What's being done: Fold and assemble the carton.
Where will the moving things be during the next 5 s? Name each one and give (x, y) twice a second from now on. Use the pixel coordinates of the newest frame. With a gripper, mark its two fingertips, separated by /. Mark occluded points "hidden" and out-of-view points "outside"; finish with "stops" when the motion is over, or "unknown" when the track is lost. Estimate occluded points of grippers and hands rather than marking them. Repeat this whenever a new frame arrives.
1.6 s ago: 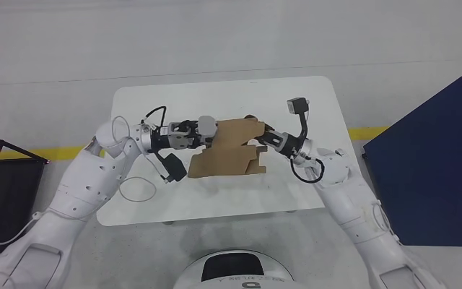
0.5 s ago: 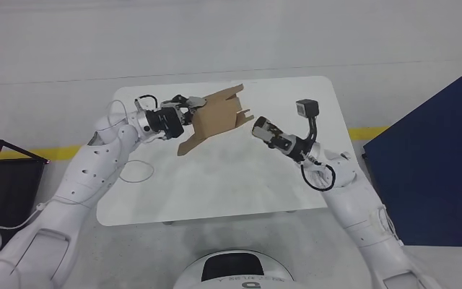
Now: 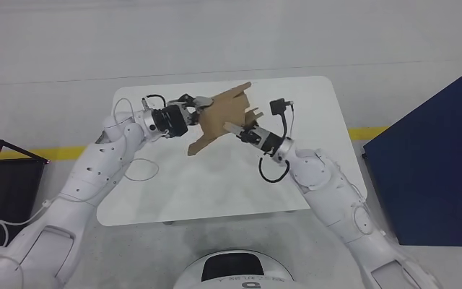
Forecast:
brown cardboard carton: (223, 116) (220, 115) (217, 114) (214, 113) (211, 114) (214, 121) (214, 118) (217, 120) (215, 118) (214, 116) (206, 113)
left gripper: (213, 101)/(212, 109) (211, 101)/(210, 107) (209, 100)/(208, 106) (206, 99)/(206, 104) (204, 98)/(204, 103) (207, 107)/(207, 111) (205, 103)/(206, 108) (209, 104)/(209, 109) (207, 102)/(208, 106) (206, 99)/(206, 103) (198, 95)/(200, 99)
right gripper: (224, 124)/(235, 116) (225, 124)/(237, 115) (225, 123)/(238, 114) (228, 124)/(242, 114) (240, 130)/(256, 114) (246, 129)/(261, 111) (244, 128)/(253, 110) (241, 128)/(243, 111) (245, 124)/(246, 111) (249, 120)/(248, 110) (265, 120)/(262, 109)

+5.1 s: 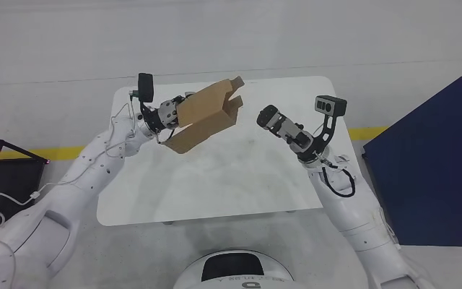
brown cardboard carton: (206, 113) (216, 127) (219, 133) (214, 125) (212, 119) (212, 117) (212, 117) (213, 117) (214, 115) (209, 117) (211, 120)
left gripper: (198, 95)/(200, 99) (209, 108)/(210, 113) (213, 113)/(214, 117) (205, 105)/(207, 110) (201, 100)/(203, 104) (201, 98)/(203, 102) (201, 98)/(203, 102) (202, 97)/(204, 102) (205, 96)/(207, 100) (198, 97)/(200, 101) (202, 100)/(203, 104)
right gripper: (265, 120)/(263, 109) (265, 120)/(263, 109) (265, 120)/(263, 109) (265, 120)/(263, 109) (265, 120)/(263, 109) (265, 120)/(263, 109) (273, 104)/(264, 103) (283, 81)/(263, 95) (276, 78)/(253, 103) (263, 89)/(242, 115) (246, 100)/(234, 117)

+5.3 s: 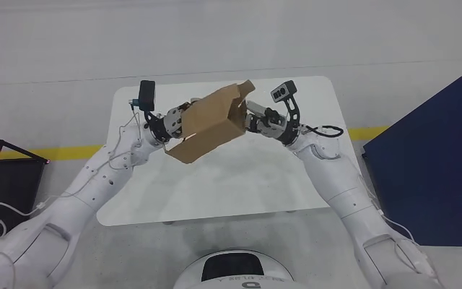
brown cardboard carton: (212, 121) (213, 124) (214, 130) (214, 131) (213, 133) (214, 139) stops
left gripper: (203, 100)/(204, 105) (206, 105)/(207, 109) (209, 109)/(210, 113) (208, 109)/(208, 113) (208, 112)/(208, 116) (211, 120)/(211, 124) (212, 117)/(212, 122) (213, 118)/(213, 122) (214, 120)/(214, 125) (212, 120)/(212, 125) (209, 121)/(209, 125)
right gripper: (245, 102)/(234, 118) (238, 115)/(232, 128) (240, 119)/(234, 129) (247, 112)/(239, 125) (274, 103)/(254, 116) (284, 104)/(265, 112) (258, 113)/(244, 121) (250, 118)/(237, 126) (237, 123)/(230, 131) (244, 117)/(237, 126) (261, 104)/(250, 113)

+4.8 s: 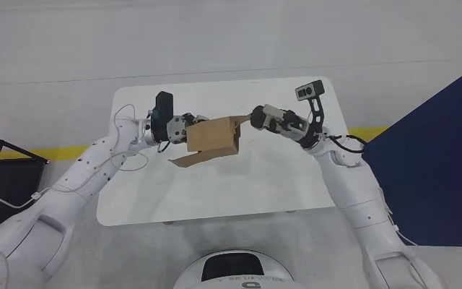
brown cardboard carton: (212, 137) (212, 139) (212, 138) (215, 139) (212, 137) (205, 140) (201, 146) (210, 146) (221, 149) (223, 146) (224, 145)
left gripper: (209, 120)/(209, 124) (209, 121)/(209, 126) (210, 120)/(210, 124) (213, 121)/(213, 125) (211, 119)/(211, 124) (205, 126)/(205, 131) (204, 138)/(202, 143) (212, 141)/(210, 144) (225, 144)/(221, 147) (235, 123)/(230, 124) (217, 95)/(225, 120)
right gripper: (263, 107)/(251, 115) (258, 99)/(248, 109) (251, 119)/(241, 128) (238, 127)/(233, 136) (248, 119)/(239, 129) (266, 110)/(252, 121) (282, 108)/(265, 119) (304, 110)/(282, 121) (310, 112)/(286, 124) (308, 111)/(283, 122) (299, 108)/(277, 120)

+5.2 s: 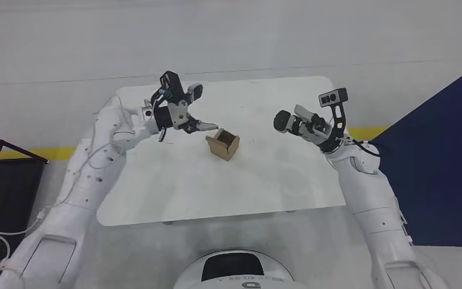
brown cardboard carton: (224, 145) (224, 145) (225, 144) (221, 144) (216, 145) (220, 146) (229, 148) (237, 141) (244, 130) (247, 160) (235, 159)
left gripper: (201, 85)/(219, 128) (215, 123)/(236, 151) (220, 126)/(242, 155) (220, 130)/(234, 153) (219, 137)/(222, 150) (221, 143)/(221, 152) (227, 150)/(225, 156) (228, 146)/(227, 152) (227, 137)/(227, 141) (232, 166)/(230, 169) (224, 166)/(223, 170)
right gripper: (295, 106)/(274, 118) (289, 106)/(270, 118) (293, 108)/(273, 120) (291, 110)/(271, 121) (287, 111)/(268, 122) (279, 110)/(265, 122) (267, 106)/(261, 121) (265, 104)/(265, 121) (269, 103)/(276, 123) stops

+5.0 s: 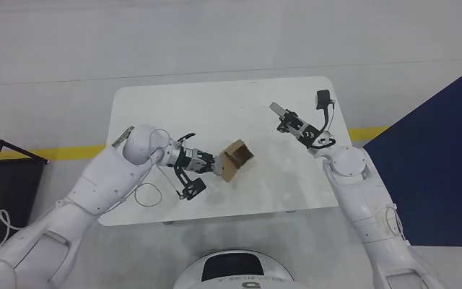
brown cardboard carton: (235, 159) (224, 147) (224, 147) (224, 147) (224, 147) (224, 146) (224, 143) (224, 141) (221, 136) (217, 134) (217, 134)
left gripper: (224, 166)/(223, 170) (208, 133)/(205, 149) (195, 119)/(204, 157) (192, 126)/(208, 163) (194, 132)/(217, 163) (196, 132)/(222, 161) (196, 126)/(221, 155) (196, 119)/(220, 148) (189, 111)/(213, 140) (183, 105)/(207, 134) (188, 108)/(214, 132)
right gripper: (271, 105)/(277, 126) (267, 104)/(275, 126) (265, 104)/(274, 126) (264, 109)/(274, 128) stops

